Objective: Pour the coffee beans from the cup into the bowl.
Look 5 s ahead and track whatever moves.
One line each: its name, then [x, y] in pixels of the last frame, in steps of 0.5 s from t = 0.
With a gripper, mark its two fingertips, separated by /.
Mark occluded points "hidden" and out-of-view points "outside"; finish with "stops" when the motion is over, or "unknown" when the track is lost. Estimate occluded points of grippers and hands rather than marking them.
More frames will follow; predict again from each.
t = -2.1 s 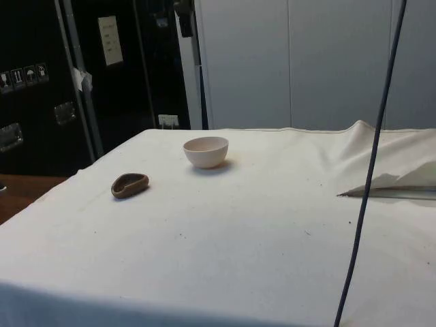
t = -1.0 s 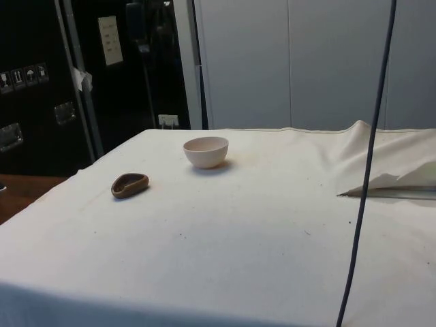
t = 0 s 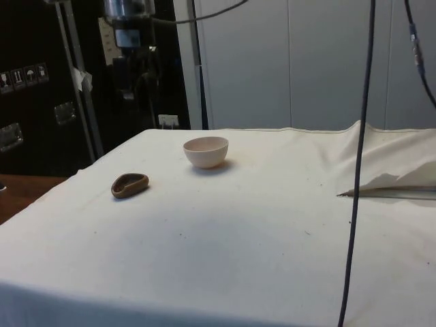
brown oval cup: [129, 185] [129, 185] [129, 185] [129, 185] [129, 185] [129, 185] [129, 185] [136, 181] [136, 172] [136, 163] [136, 154]
coffee beans: [128, 183] [128, 183] [128, 183] [128, 183] [128, 183] [128, 183] [128, 183] [134, 179] [134, 170] [134, 161] [134, 153]
black robot gripper: [131, 111]/[152, 99] [129, 128]/[149, 116] [127, 145]/[147, 132] [127, 158]/[147, 146] [130, 169]/[148, 157] [132, 178]/[149, 167] [134, 182]/[148, 173] [136, 178]/[142, 174] [136, 169]/[141, 165] [135, 160]/[141, 156] [135, 151]/[141, 147]

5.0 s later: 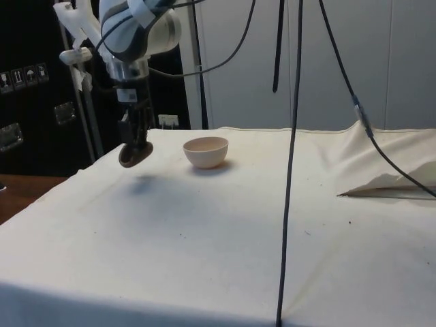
brown oval cup: [136, 154] [143, 140] [154, 131] [167, 126] [180, 120] [190, 117] [198, 115] [205, 112] [208, 110] stops
coffee beans: [134, 153] [141, 139] hidden hidden hidden hidden hidden hidden hidden hidden hidden
black robot gripper: [135, 151]/[141, 147] [143, 137]/[149, 134] [154, 128]/[160, 125] [166, 123]/[172, 120] [178, 117]/[184, 115] [187, 114]/[193, 111] [195, 112]/[201, 109] [202, 110]/[207, 107] [205, 108]/[209, 105] [207, 107]/[211, 104] [208, 108]/[212, 105]

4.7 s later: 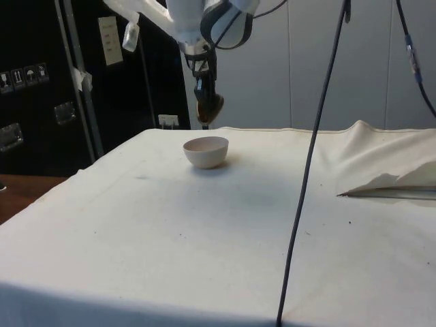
brown oval cup: [210, 109] [212, 110] [212, 110] [209, 104] [206, 99] [204, 95] [203, 93] [202, 90] [200, 86] [198, 82] [196, 79]
black robot gripper: [207, 107]/[211, 104] [209, 108]/[213, 105] [210, 108]/[214, 105] [206, 102]/[210, 99] [203, 97]/[207, 94] [201, 94]/[205, 91] [200, 91]/[204, 89] [199, 89]/[204, 86] [197, 85]/[202, 83] [195, 82]/[200, 79] [192, 78]/[197, 76]

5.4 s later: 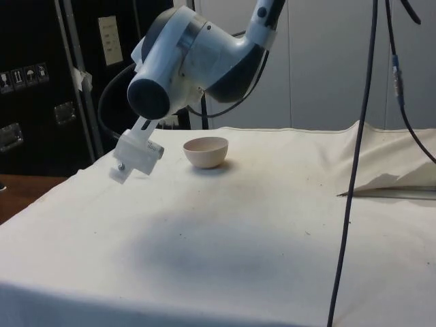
brown oval cup: hidden hidden hidden hidden hidden hidden [191, 58] [194, 61] [198, 69] [200, 77] [201, 85]
black robot gripper: [190, 77]/[195, 74] [189, 77]/[194, 74] [189, 76]/[193, 74] [189, 76]/[193, 74] [186, 71]/[191, 68] [185, 63]/[190, 61] [188, 58]/[194, 55] [191, 61]/[198, 58] [194, 68]/[201, 64] [195, 76]/[204, 72] [196, 84]/[205, 79]

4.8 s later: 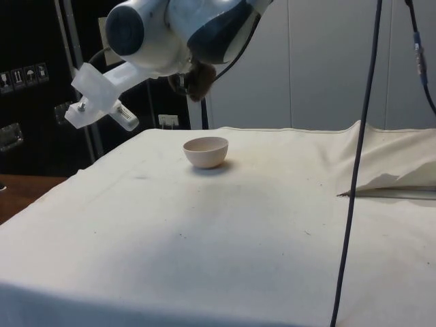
brown oval cup: [201, 82] [202, 90] [202, 97] [201, 103] [200, 110] [199, 115] [198, 119] [197, 123] [196, 126] [195, 128] [194, 131]
black robot gripper: [196, 80]/[205, 76] [195, 88]/[206, 84] [195, 95]/[206, 90] [194, 101]/[206, 96] [193, 107]/[206, 102] [192, 113]/[205, 107] [191, 116]/[205, 111] [190, 120]/[205, 114] [189, 123]/[204, 118] [189, 126]/[205, 120] [189, 128]/[205, 123]

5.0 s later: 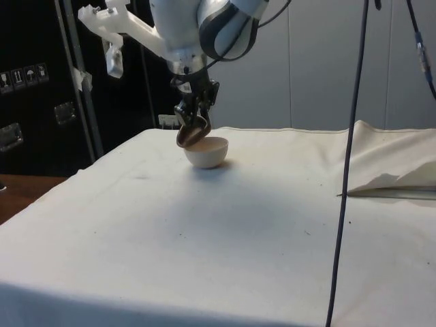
brown oval cup: [193, 131] [192, 134] [191, 136] [185, 139] [176, 145] [170, 155] [162, 172] [157, 181] [158, 186] [161, 191] [163, 196]
black robot gripper: [189, 128]/[205, 123] [188, 131]/[205, 126] [188, 132]/[204, 128] [183, 136]/[200, 132] [175, 141]/[192, 137] [168, 151]/[186, 148] [162, 167]/[180, 163] [157, 176]/[175, 173] [155, 174]/[179, 169] [153, 170]/[184, 164] [151, 167]/[189, 159]

